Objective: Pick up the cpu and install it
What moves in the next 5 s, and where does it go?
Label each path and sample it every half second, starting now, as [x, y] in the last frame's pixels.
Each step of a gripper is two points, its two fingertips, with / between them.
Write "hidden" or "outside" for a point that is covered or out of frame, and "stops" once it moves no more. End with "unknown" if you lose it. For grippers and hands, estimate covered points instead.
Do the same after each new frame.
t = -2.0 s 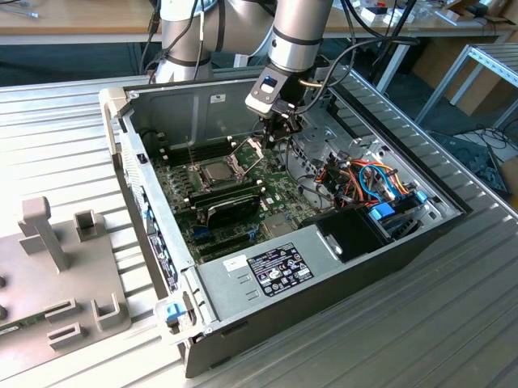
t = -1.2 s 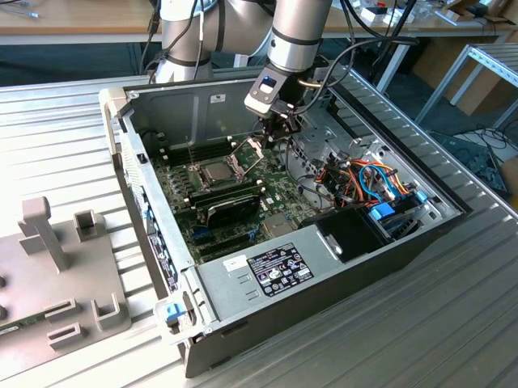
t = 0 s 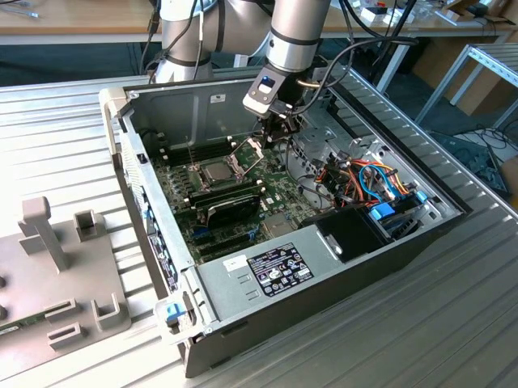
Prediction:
metal CPU socket load plate: [246, 156] [246, 156] [245, 156] [245, 156] [243, 155] [240, 155] [236, 154] [223, 165] [218, 170] stops
gripper: [266, 147]/[266, 147] [265, 147]/[265, 147] [264, 147]/[264, 147] [262, 148]/[262, 148] [257, 149]/[257, 149] [252, 150]/[252, 150] [246, 151]/[246, 151] [241, 152]/[241, 152] [236, 153]/[236, 153] stops

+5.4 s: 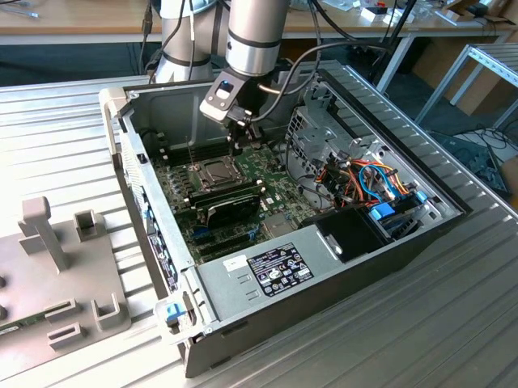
gripper: [235, 154]/[235, 154] [235, 154]/[234, 154] [234, 154]/[234, 154] [229, 156]/[229, 155] [221, 157]/[221, 157] [212, 159]/[212, 159] [210, 160]/[210, 160] [213, 159]/[213, 159] stops

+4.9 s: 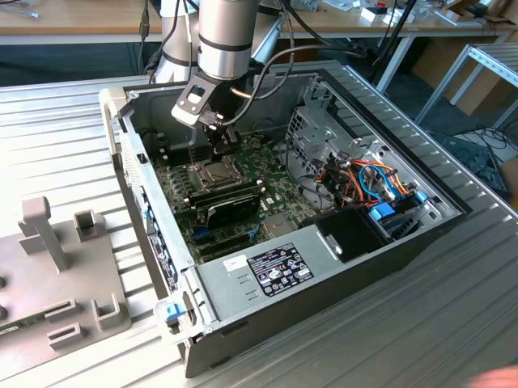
gripper: [215, 159]/[215, 159] [215, 159]/[215, 159] [206, 162]/[206, 162] stops

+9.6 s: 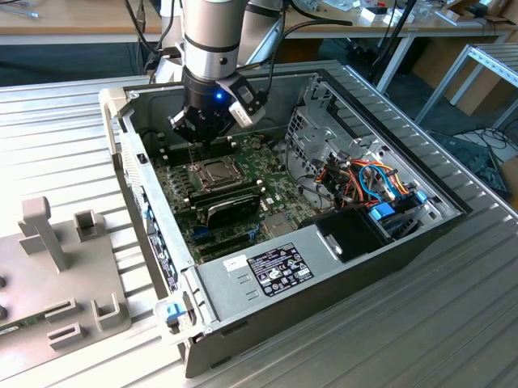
gripper: [203, 152]/[203, 152] [201, 153]/[201, 153] [196, 154]/[195, 154] [195, 157]/[195, 157] stops

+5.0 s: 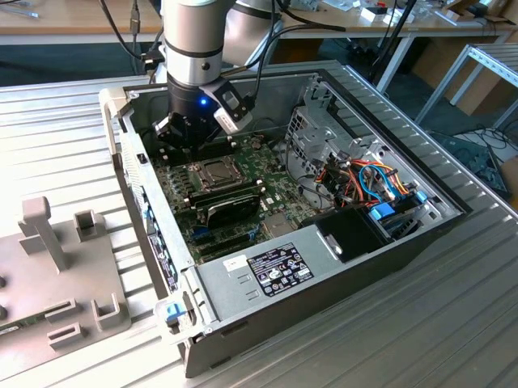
gripper: [191, 157]/[191, 157] [192, 159]/[192, 159] [193, 160]/[192, 160] [193, 157]/[193, 158] [191, 156]/[191, 156] [187, 155]/[187, 155] [186, 154]/[186, 154] [185, 152]/[185, 152] [183, 150]/[182, 150] stops

